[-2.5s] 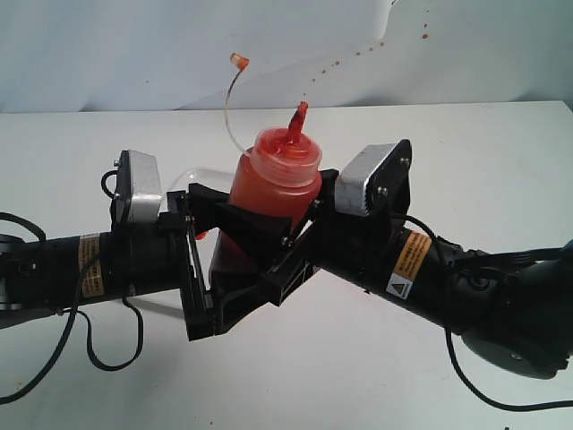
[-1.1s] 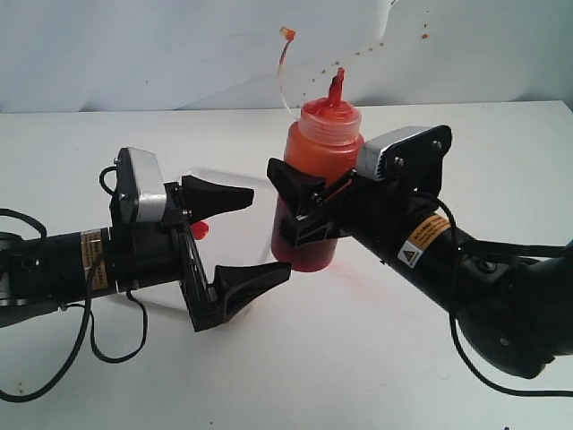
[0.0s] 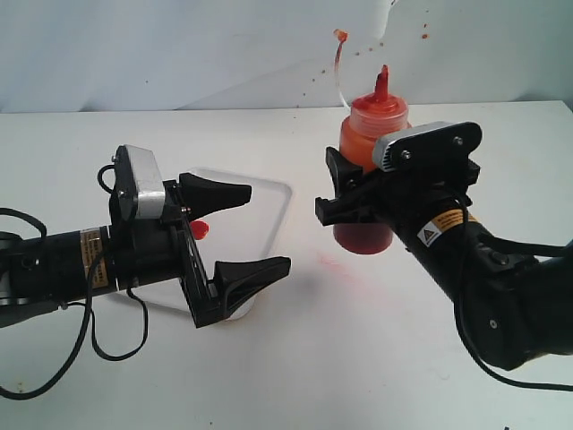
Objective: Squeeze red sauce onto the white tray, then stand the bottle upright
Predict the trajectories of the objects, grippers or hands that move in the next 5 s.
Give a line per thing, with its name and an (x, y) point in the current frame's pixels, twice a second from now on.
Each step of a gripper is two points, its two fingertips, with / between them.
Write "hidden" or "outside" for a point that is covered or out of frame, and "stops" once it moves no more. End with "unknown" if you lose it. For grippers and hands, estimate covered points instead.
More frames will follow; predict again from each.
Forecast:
red sauce squeeze bottle: (371, 171) (374, 172) (376, 173) (394, 173) (410, 178) (408, 180) (398, 179) (402, 185) stops
robot's left gripper: (255, 196)/(290, 264) (254, 195)/(290, 263) (253, 193)/(290, 259) (271, 228)/(272, 230) stops
robot's right gripper: (330, 153)/(383, 139) (335, 155)/(389, 142) (335, 155)/(389, 142) (352, 154)/(407, 142) (397, 148)/(453, 141) (370, 167)/(419, 158) (362, 164)/(409, 154) (373, 167)/(421, 158) (365, 169)/(413, 158) (363, 171)/(414, 159) (360, 177)/(413, 165)

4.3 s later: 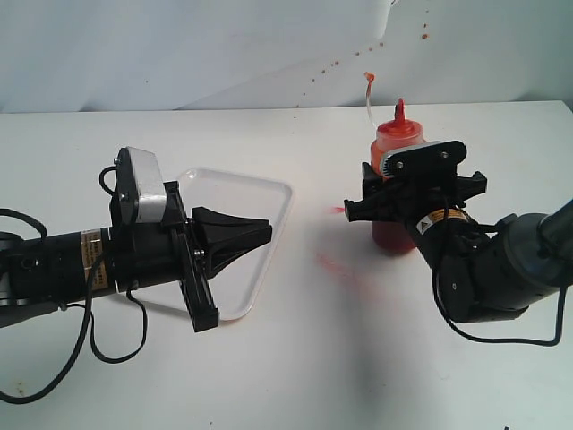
robot's right gripper: (365, 170)/(412, 159) (360, 176)/(413, 164) (351, 181)/(420, 168) (358, 199)/(431, 185) (380, 220)/(461, 192) (413, 195)/(508, 169) (523, 102)/outside (565, 129)/(565, 129) stops

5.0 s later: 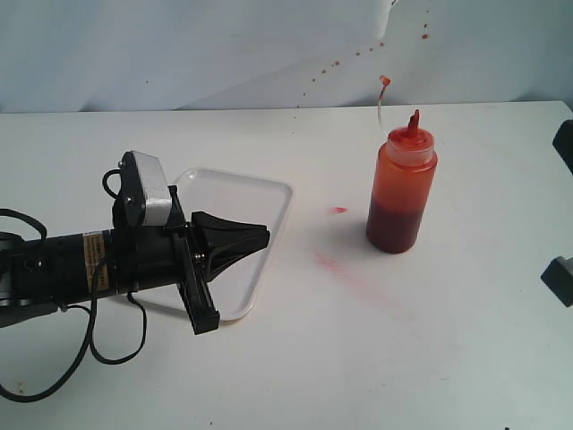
robot's left gripper: (269, 236)/(269, 236) (269, 236)/(269, 236) (269, 236)/(269, 236) (269, 236)/(269, 236) (269, 236)/(269, 236) (269, 236)/(269, 236) (222, 179)/(222, 179) outside outside outside outside

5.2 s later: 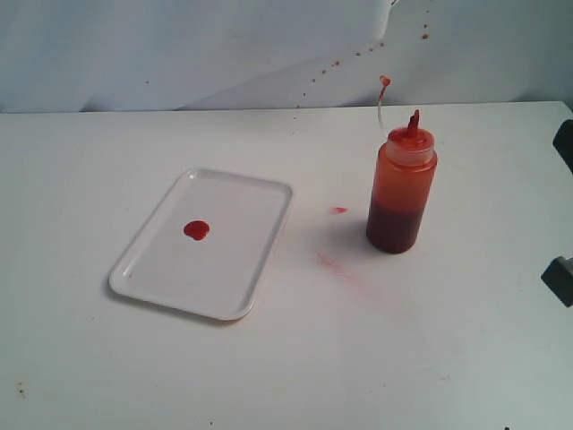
robot's right gripper: (565, 129)/(565, 129) (565, 129)/(565, 129) (565, 129)/(565, 129) (565, 129)/(565, 129) (565, 129)/(565, 129) (565, 129)/(565, 129) (565, 129)/(565, 129) outside outside outside outside

